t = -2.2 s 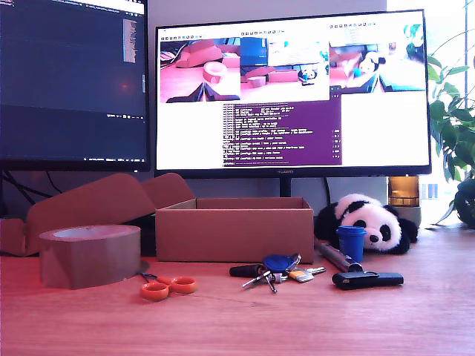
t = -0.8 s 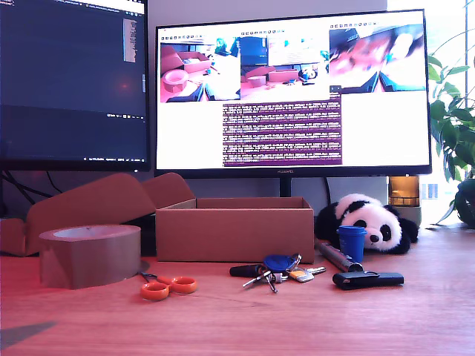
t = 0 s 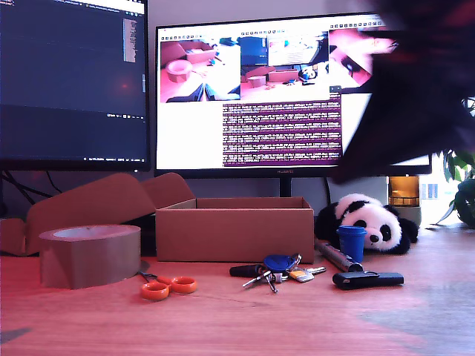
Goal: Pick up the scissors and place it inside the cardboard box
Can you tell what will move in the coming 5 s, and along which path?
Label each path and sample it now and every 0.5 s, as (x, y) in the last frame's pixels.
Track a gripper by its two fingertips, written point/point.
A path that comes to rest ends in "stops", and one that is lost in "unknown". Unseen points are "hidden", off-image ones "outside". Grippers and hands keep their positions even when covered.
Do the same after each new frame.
orange-handled scissors: (165, 285) (165, 285) (165, 285) (165, 285) (165, 285) (165, 285) (170, 286) (178, 288) (182, 289) stops
black robot gripper: (331, 180)/(335, 183) (260, 188)/(278, 194) (216, 234)/(253, 239) (172, 259)/(210, 257) (157, 271)/(195, 266) (150, 280)/(187, 274) (155, 288)/(190, 280) (168, 294)/(201, 285) (178, 297)/(204, 288) (179, 298)/(200, 289) (178, 298)/(198, 289)

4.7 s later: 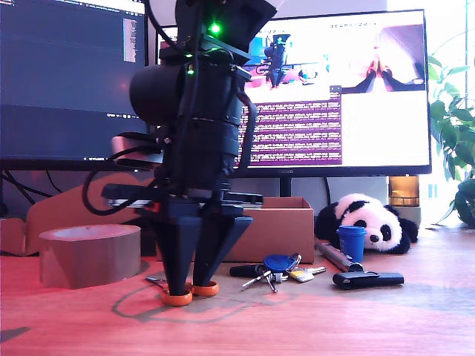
orange-handled scissors: (183, 289) (183, 289) (182, 290) (184, 291) (196, 291) (198, 272) (199, 241) (206, 188) (240, 180) (246, 191) (253, 201)
black robot gripper: (177, 298)/(199, 289) (179, 298)/(198, 289) (181, 299)/(198, 291) (185, 300)/(200, 292) (197, 298)/(211, 290) (198, 277)/(212, 269) (198, 242)/(212, 237) (204, 190)/(216, 188) (240, 183)/(249, 180) (246, 195)/(255, 193) (251, 208)/(260, 205)

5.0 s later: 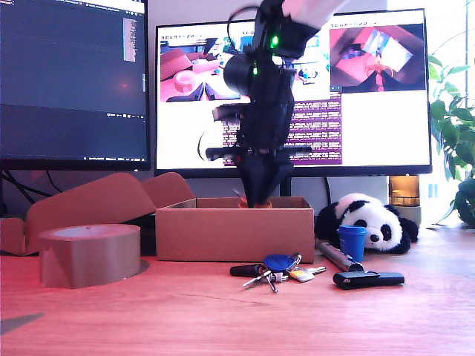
black robot gripper: (251, 208)/(260, 205) (256, 230)/(266, 228) (259, 243)/(274, 241) (258, 235)/(277, 233) (253, 201)/(268, 200) (245, 150)/(252, 149) (240, 76)/(243, 77) (221, 60)/(224, 61) (244, 100)/(247, 101) (312, 124)/(315, 125) (380, 148)/(382, 149)

